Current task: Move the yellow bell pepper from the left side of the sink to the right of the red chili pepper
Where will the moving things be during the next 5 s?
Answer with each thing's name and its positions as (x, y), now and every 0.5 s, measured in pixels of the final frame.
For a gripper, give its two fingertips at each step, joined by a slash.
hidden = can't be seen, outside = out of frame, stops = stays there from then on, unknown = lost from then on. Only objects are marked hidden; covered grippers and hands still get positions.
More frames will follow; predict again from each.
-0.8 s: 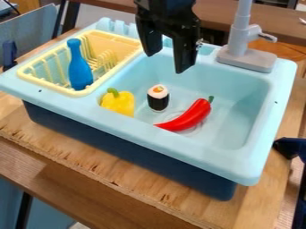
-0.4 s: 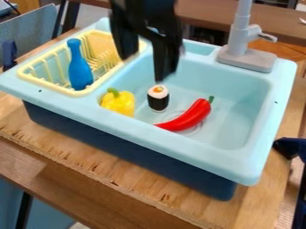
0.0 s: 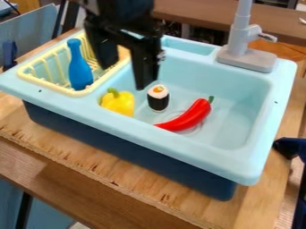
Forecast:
yellow bell pepper: (119, 107) (119, 107) (119, 107) (121, 105) (133, 97) (145, 89) (157, 80) (194, 96) (227, 98) (233, 97) (230, 103)
black robot gripper: (108, 67)/(143, 88) (80, 76)/(112, 92) (87, 88)/(117, 100) (99, 89)/(127, 102) (113, 81)/(134, 90) (128, 73)/(141, 79) (142, 65)/(149, 67) (178, 81)/(184, 84) (210, 85)/(215, 87) (220, 81)/(228, 85) (217, 78)/(233, 89)

